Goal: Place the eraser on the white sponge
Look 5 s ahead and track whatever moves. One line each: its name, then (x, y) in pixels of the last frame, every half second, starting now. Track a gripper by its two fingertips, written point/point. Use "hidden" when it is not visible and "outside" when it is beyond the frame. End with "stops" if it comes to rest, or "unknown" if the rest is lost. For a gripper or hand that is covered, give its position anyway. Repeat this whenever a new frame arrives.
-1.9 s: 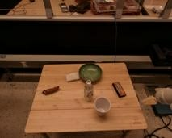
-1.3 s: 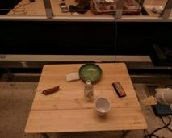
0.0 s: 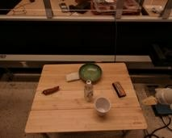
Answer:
black eraser with orange label: (119, 89) (119, 89) (119, 89) (119, 89) (119, 89) (119, 89) (119, 89) (117, 87) (114, 81) (111, 76) (111, 76)
robot's right gripper: (143, 101)/(155, 90) (143, 101)/(155, 90) (136, 100)/(147, 88) (117, 98)/(128, 85) (114, 92)/(125, 81) (116, 93)/(127, 83) (119, 93)/(126, 87) (120, 92)/(121, 91) (120, 82)/(120, 82) (116, 77)/(117, 77) (117, 77)/(117, 77)

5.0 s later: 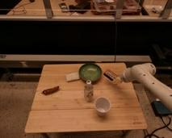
black eraser with orange label: (111, 76) (98, 76) (85, 76) (71, 76) (74, 77) (73, 72) (72, 66) (70, 60) (68, 65) (66, 66) (66, 68)
robot's right gripper: (117, 77)/(117, 77) (113, 74)/(113, 73) (91, 70)/(91, 69) (77, 73)/(77, 72) (81, 75)/(81, 74) (80, 71)/(80, 70) (76, 60)/(76, 59) (76, 59)/(76, 58) (73, 63)/(73, 62) (71, 64)/(71, 63) (71, 65)/(71, 64)

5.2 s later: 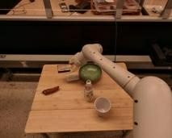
black eraser with orange label: (66, 68) (66, 72) (66, 72) (66, 70) (66, 69) (67, 70) (68, 71) (69, 72) (69, 72) (69, 73) (70, 74)
robot's right gripper: (71, 66)/(71, 65) (71, 70)/(70, 69) (71, 70)/(71, 69) (71, 67)/(70, 67) (71, 68)/(71, 67) (72, 68)/(72, 67) (72, 68)/(72, 67) (74, 69)/(74, 68) (73, 70)/(73, 69) (74, 71)/(74, 70) (74, 71)/(74, 70)

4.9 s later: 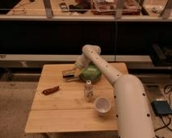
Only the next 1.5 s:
robot's right gripper: (74, 71)/(74, 70) (73, 73)/(72, 69) (74, 76)/(72, 65) (74, 79)/(72, 66)

